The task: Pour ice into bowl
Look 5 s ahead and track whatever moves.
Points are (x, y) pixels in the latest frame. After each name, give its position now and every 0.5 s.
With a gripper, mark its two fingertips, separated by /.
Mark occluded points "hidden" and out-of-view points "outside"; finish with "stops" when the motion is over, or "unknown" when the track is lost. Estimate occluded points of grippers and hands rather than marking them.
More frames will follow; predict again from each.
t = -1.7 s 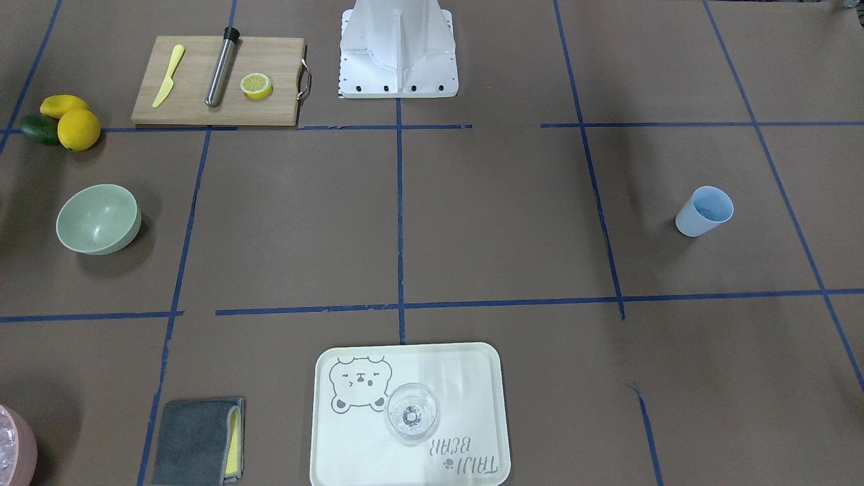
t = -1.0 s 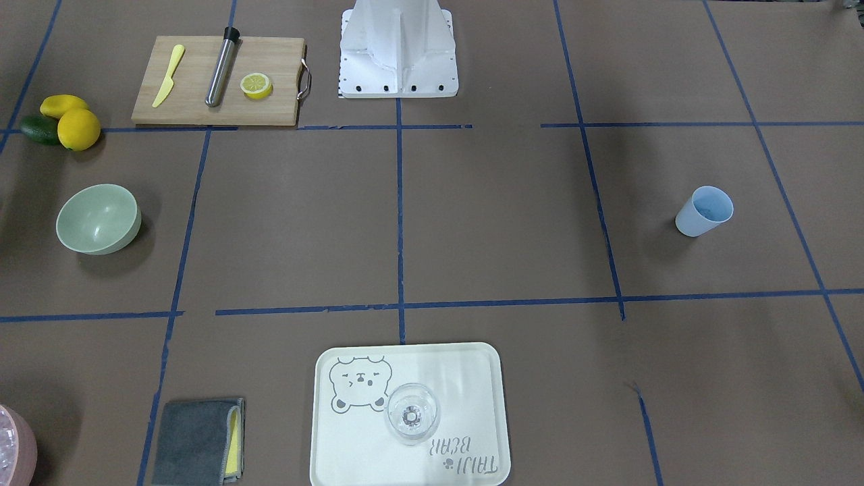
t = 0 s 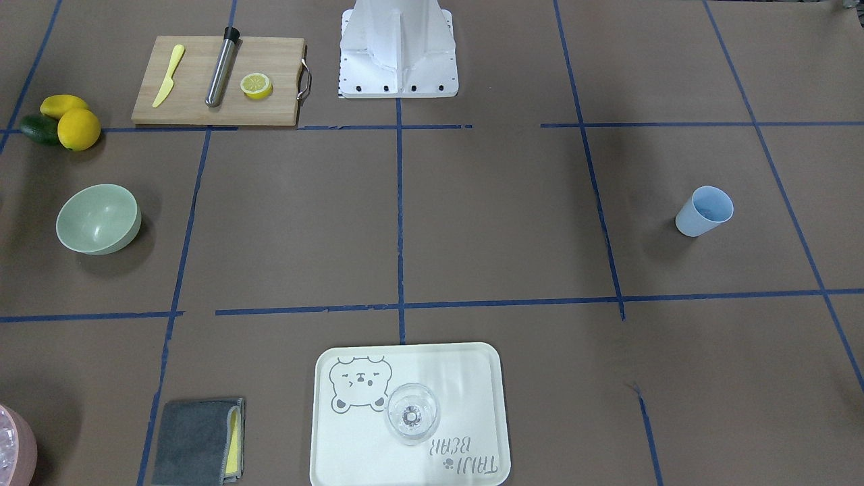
green bowl: (99, 220) (99, 220) (99, 220) (99, 220) (99, 220) (128, 215) (180, 206) (301, 209) (428, 212) (462, 211) (458, 210)
robot's right gripper: outside outside (22, 187)/outside (77, 220)/(30, 229) (84, 225)/(45, 232) (83, 224)/(78, 225) (143, 213)/(141, 214) (300, 208)/(298, 208) (416, 213)/(414, 213) (430, 208)/(428, 208) (421, 210)/(419, 210)

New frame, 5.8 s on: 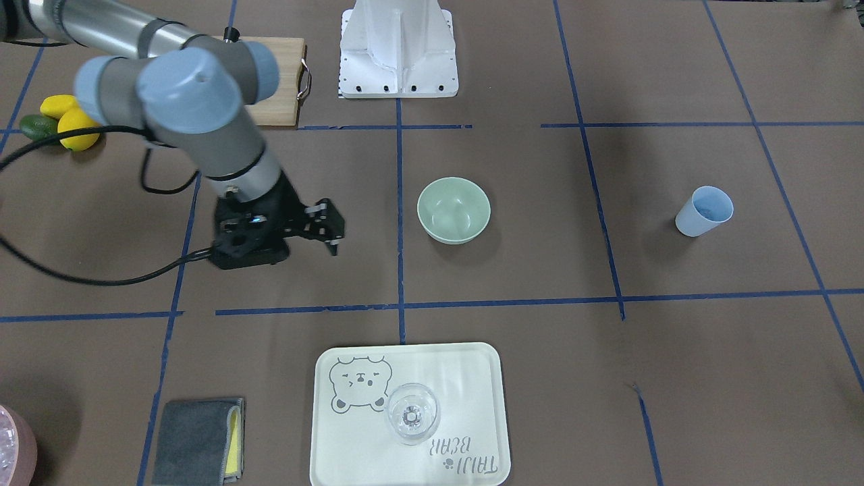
robot's left gripper: outside outside outside outside/(844, 159) (824, 179)/(773, 165) (803, 176)/(752, 170) (784, 180)/(736, 179) (755, 186)/(709, 185) (740, 189)/(694, 189) (732, 194)/(687, 194) (724, 201)/(679, 201)
robot's right gripper: (340, 247)/(286, 254) (109, 265)/(47, 286) outside outside outside outside stops

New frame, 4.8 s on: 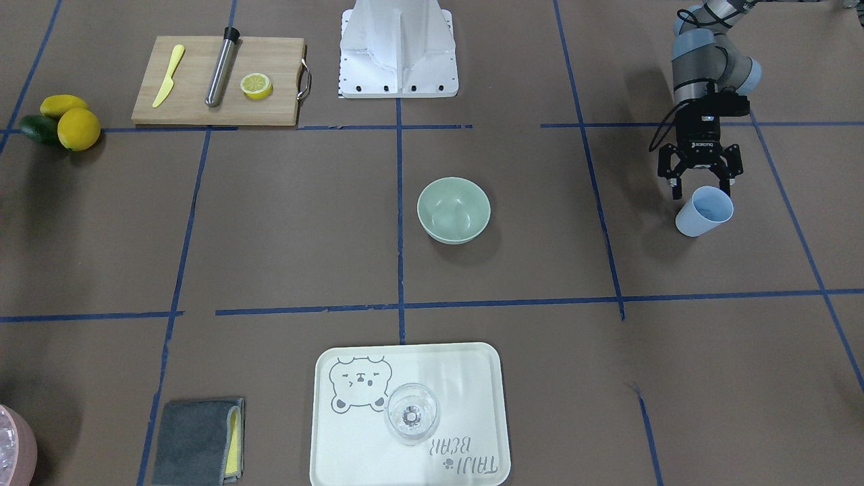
light blue cup: (705, 212) (705, 212) (705, 212) (706, 212) (708, 212) (709, 211) (710, 210) (710, 209) (680, 204) (644, 198) (607, 197)
pile of ice cubes: hidden hidden hidden hidden hidden hidden hidden (707, 215) (678, 211) (642, 206) (606, 205)
robot's left gripper: (724, 200)/(679, 199) (725, 203)/(680, 203) (723, 206)/(678, 206) (732, 211)/(687, 213) (727, 219)/(683, 221) (732, 226)/(687, 228) (722, 232)/(680, 234) (718, 233)/(686, 233) (707, 227)/(670, 225) (655, 223)/(617, 215) (616, 229)/(577, 221)

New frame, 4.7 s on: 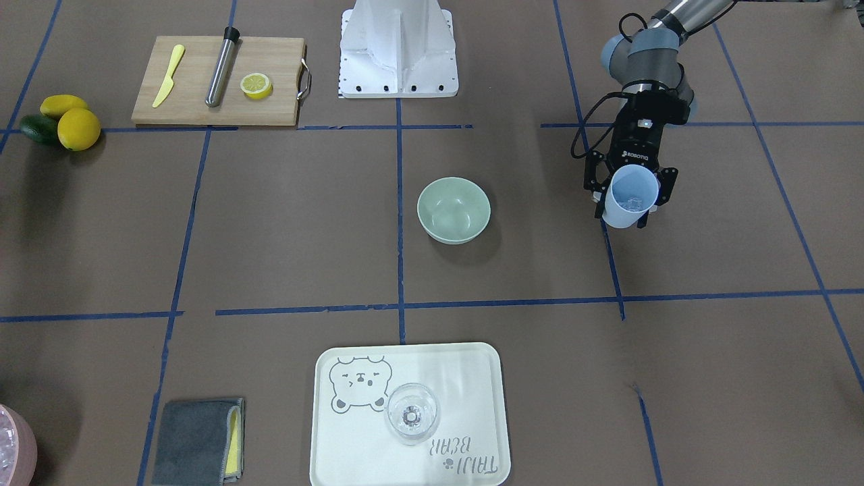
light blue cup: (630, 196) (592, 198) (563, 197) (552, 188) (542, 180) (535, 175) (528, 175) (522, 177) stops
pile of ice cubes: (628, 204) (592, 206) (568, 208) hidden hidden hidden hidden hidden hidden hidden hidden
robot's left gripper: (639, 225)/(600, 216) (600, 232)/(560, 226) (590, 226)/(549, 225) (592, 216)/(553, 221) (561, 196)/(529, 205) (556, 190)/(529, 202) (536, 191)/(515, 204) (533, 190)/(516, 204) (533, 189)/(519, 205) (534, 187)/(524, 204) (535, 185)/(528, 203)

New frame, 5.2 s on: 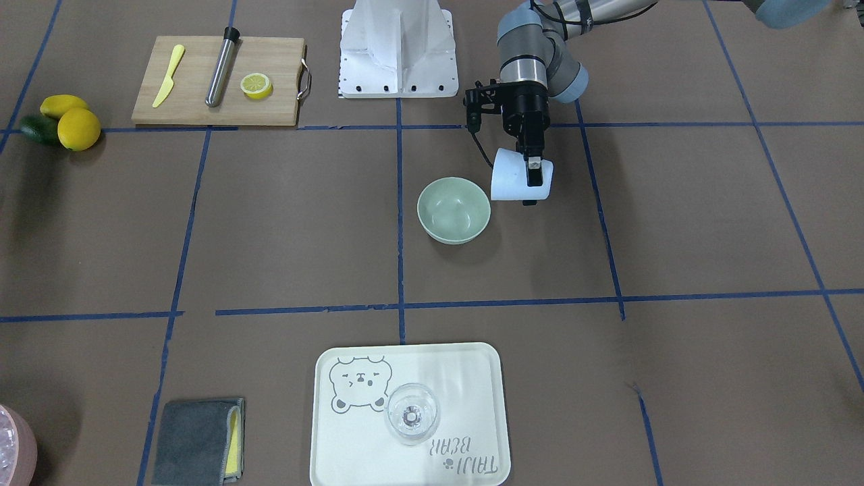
light blue cup: (520, 175) (519, 174) (519, 173) (519, 172) (521, 168) (529, 156) (535, 142) (531, 126) (531, 128) (532, 134) (538, 140)
ice cube: hidden hidden (421, 254) (425, 269) (431, 296) stops
robot's left gripper: (534, 184)/(530, 202) (531, 181)/(532, 199) (530, 180)/(532, 198) (530, 179)/(531, 198) (532, 176)/(531, 195) (542, 164)/(534, 186) (559, 150)/(541, 175) (560, 140)/(527, 161) (539, 137)/(495, 138) (530, 151)/(487, 142) (550, 175)/(509, 164)

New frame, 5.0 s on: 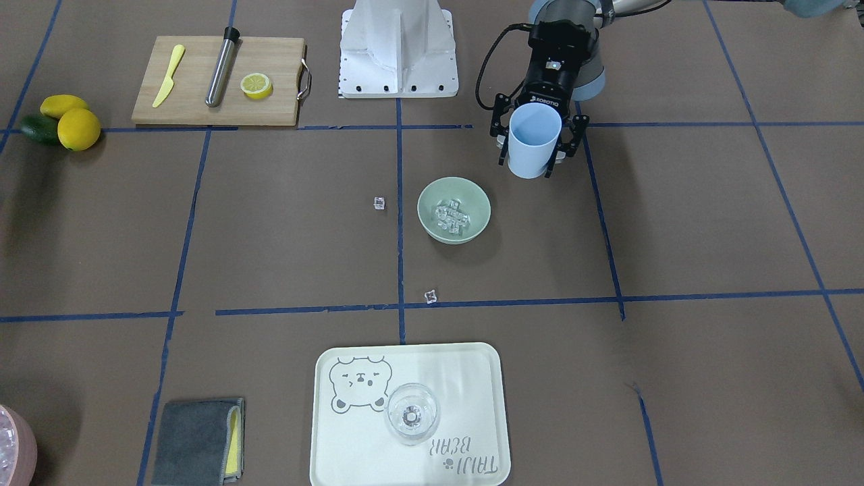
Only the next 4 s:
light blue cup: (533, 139) (611, 160) (688, 182) (765, 203) (779, 206) (789, 208) (758, 215) (742, 217) (728, 217)
robot's left gripper: (547, 173)/(506, 162) (635, 212)/(594, 202) (722, 224)/(681, 218) (768, 230)/(733, 227) (803, 230)/(768, 230) (795, 232)/(761, 233) (766, 239)/(732, 239) (738, 241)/(706, 240) (731, 240)/(699, 239)

